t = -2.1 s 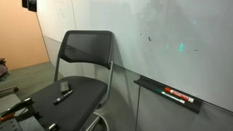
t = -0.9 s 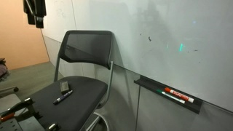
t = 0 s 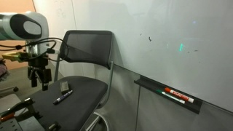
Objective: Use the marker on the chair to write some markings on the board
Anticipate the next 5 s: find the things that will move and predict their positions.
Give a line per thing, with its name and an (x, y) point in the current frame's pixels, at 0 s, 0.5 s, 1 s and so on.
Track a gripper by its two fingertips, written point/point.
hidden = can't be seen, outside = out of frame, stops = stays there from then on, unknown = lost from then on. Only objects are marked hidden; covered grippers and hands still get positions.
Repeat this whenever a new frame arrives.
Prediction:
purple marker: (63, 97) (63, 97) (63, 97) (63, 97) (63, 97) (63, 96) (73, 95) (82, 85) (94, 69) (106, 52) (116, 40)
gripper: (45, 89)/(35, 86) (67, 99)/(58, 95) (68, 98)/(60, 94) (64, 101)/(55, 97) (60, 102)/(54, 100) (60, 101)/(57, 101) (71, 102)/(69, 102) (81, 90)/(78, 90) (94, 64)/(91, 65) (109, 51)/(106, 53) (117, 42)/(114, 43)

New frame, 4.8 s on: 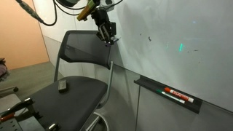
purple marker: (113, 42) (120, 37) (123, 36) (126, 35) (127, 39) (130, 45) (135, 45) (134, 38) (124, 47) (119, 56) (121, 56)
gripper: (113, 45)/(111, 47) (123, 40)/(120, 42) (127, 40)/(125, 42) (129, 38)/(126, 40) (129, 41)/(126, 43) (134, 49)/(131, 50) (139, 49)/(135, 50) (140, 41)/(137, 42) (128, 49)/(125, 51) (122, 60)/(119, 62) (124, 56)/(121, 57)

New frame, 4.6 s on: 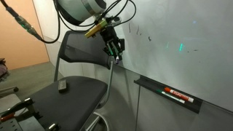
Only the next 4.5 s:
purple marker: (118, 58) (121, 55) (124, 52) (127, 52) (132, 53) (136, 54) (124, 54) (98, 62) (81, 86) (75, 96)
gripper: (122, 60)/(119, 62) (125, 54)/(122, 56) (127, 54)/(124, 55) (131, 54)/(128, 55) (137, 56)/(134, 58) (141, 58)/(137, 59) (129, 55)/(126, 57) (100, 66)/(97, 67) (83, 90)/(80, 90) (76, 99)/(73, 99)

